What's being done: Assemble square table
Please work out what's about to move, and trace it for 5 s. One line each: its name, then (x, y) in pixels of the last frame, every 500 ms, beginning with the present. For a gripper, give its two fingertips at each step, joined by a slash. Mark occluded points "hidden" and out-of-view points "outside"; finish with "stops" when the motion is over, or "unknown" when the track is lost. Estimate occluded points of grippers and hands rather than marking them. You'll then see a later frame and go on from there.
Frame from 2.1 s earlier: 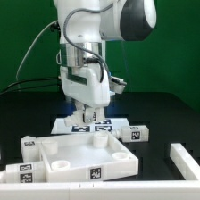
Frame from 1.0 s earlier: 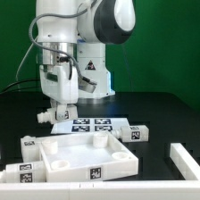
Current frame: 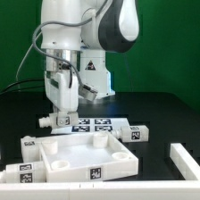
white table leg: (59, 120) (64, 132) (63, 133) stops
gripper: (58, 122)/(61, 124) (57, 120)/(62, 126) (55, 121)/(61, 127) (49, 121)/(60, 125) (39, 122)/(57, 125) (47, 127)/(70, 129) (44, 137)/(74, 137) (42, 138)/(74, 138) (35, 144)/(71, 142) (14, 157)/(49, 151) (15, 156)/(51, 152)

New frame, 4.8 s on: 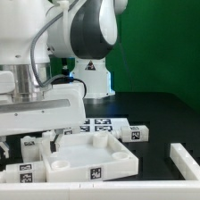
white square tabletop: (87, 156) (87, 156) (88, 157) (93, 161) (114, 163) (123, 163) (127, 163) (135, 163) (139, 163) stops
white table leg: (22, 174) (22, 174) (21, 174) (16, 175) stops
gripper: (14, 156)/(49, 151) (23, 162)/(58, 157) (30, 163)/(55, 160) (52, 161)/(54, 161) (72, 163)/(75, 163) (77, 166)/(80, 166) (94, 168)/(96, 168) (89, 168)/(100, 168) (92, 144)/(125, 143) (95, 142)/(129, 142) (116, 128)/(150, 128)

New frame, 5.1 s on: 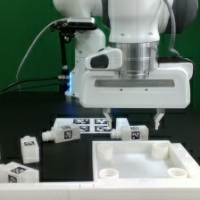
gripper: (117, 128)/(150, 128) (129, 120)/(161, 118) (139, 122)/(164, 117) (142, 122)/(159, 116) (149, 125)/(156, 118) (163, 127)/(161, 120) (157, 128)/(157, 120) (152, 127)/(155, 118) (150, 131)/(149, 120) (147, 138)/(144, 126) (143, 141)/(141, 128)

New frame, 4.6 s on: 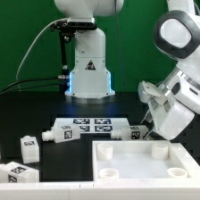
white table leg: (131, 134) (131, 134) (131, 134) (131, 134) (130, 134) (132, 118) (133, 107) (134, 99) (132, 98) (130, 98) (132, 94)
gripper: (148, 140)/(145, 127) (143, 141)/(141, 128) (141, 136)/(140, 123) (141, 136)/(141, 124) (141, 133)/(141, 128) (142, 124)/(143, 120) (142, 102)/(146, 102) (141, 93)/(147, 97) (139, 94)/(145, 97) (134, 94)/(142, 97) (133, 88)/(144, 91)

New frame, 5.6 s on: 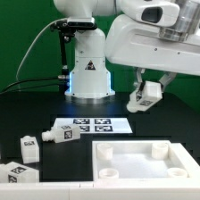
white table leg: (145, 97) (176, 99) (168, 102) (169, 110) (170, 118) (170, 127) (179, 139) (182, 149) (182, 152) (182, 155) (182, 155)
gripper: (140, 88)/(153, 90) (170, 90)/(184, 91) (157, 93)/(173, 93) (157, 94)/(172, 94) (160, 102)/(176, 102) (159, 112)/(175, 111) (169, 126)/(185, 125) (174, 137)/(190, 135) (173, 143)/(188, 142) (165, 144)/(195, 142) (162, 144)/(198, 139)

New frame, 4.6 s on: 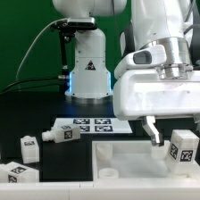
white table leg: (182, 155) (182, 155) (182, 155) (180, 155) (177, 155) (177, 155) (178, 155) (178, 155) (180, 156) (177, 156) (178, 156)
gripper: (162, 144)/(196, 142) (163, 145)/outside (160, 148)/(198, 141) (171, 146)/(189, 145) (170, 145)/(188, 147) (172, 144)/(185, 147) (160, 145)/(198, 146) (161, 145)/outside (171, 144)/(193, 142) (170, 142)/(188, 144) (174, 140)/(186, 144)

